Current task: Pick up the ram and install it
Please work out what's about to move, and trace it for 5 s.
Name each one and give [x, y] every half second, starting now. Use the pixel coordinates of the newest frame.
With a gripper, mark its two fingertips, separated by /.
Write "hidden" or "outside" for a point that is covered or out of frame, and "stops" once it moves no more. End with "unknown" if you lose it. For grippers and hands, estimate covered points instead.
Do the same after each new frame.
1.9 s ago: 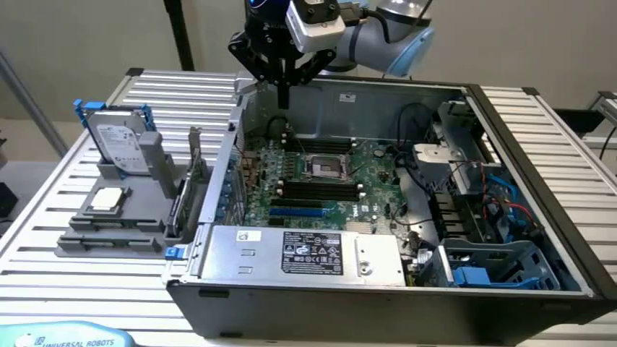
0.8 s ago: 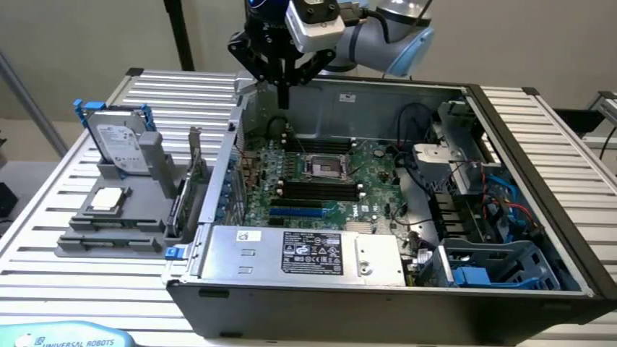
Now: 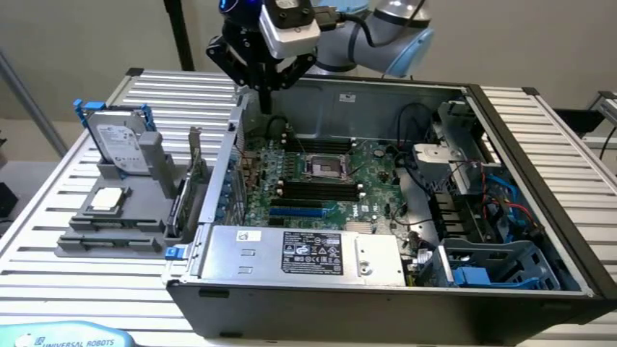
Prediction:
gripper: [266, 109]/[265, 109] [252, 114]/[252, 114] [236, 119]/[236, 119] [218, 123]/[217, 123] [199, 126]/[199, 126] [180, 129]/[180, 129] [161, 131]/[161, 131] [142, 133]/[142, 133] [123, 134]/[123, 134] [105, 137]/[104, 136] [86, 139]/[86, 139]

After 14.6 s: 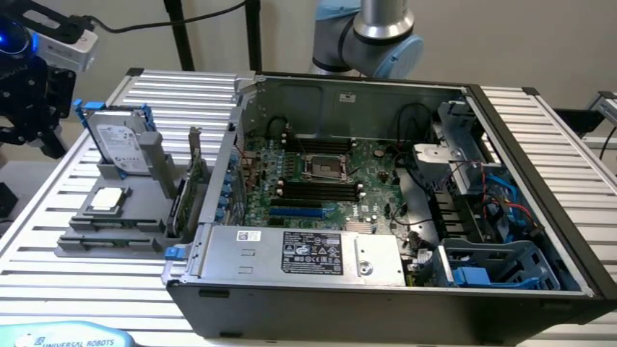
gripper: [56, 153]/[55, 153] [57, 154]/[56, 155] [59, 158]/[58, 158] [63, 163]/[62, 163] [70, 168]/[69, 169] [77, 173]/[77, 174] [83, 179]/[83, 179] [84, 186]/[82, 191] [88, 190]/[82, 201] [91, 193]/[83, 209] [94, 198]/[85, 214]

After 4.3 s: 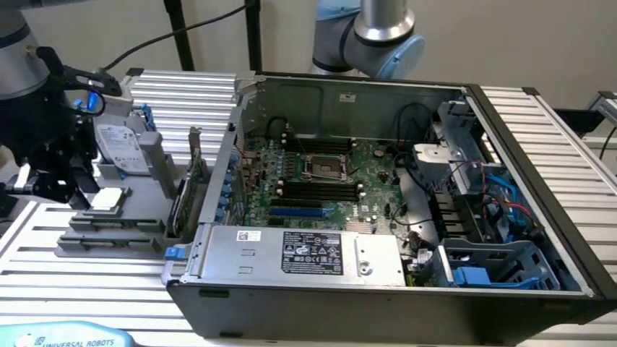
gripper: [91, 191]/[82, 207] [93, 196]/[84, 212] [95, 201]/[87, 217] [97, 206]/[89, 221] [99, 210]/[92, 225] [102, 214]/[94, 230] [104, 218]/[97, 233] [106, 221]/[99, 237] [108, 225]/[101, 240] [111, 228]/[104, 244] [113, 231]/[106, 247]

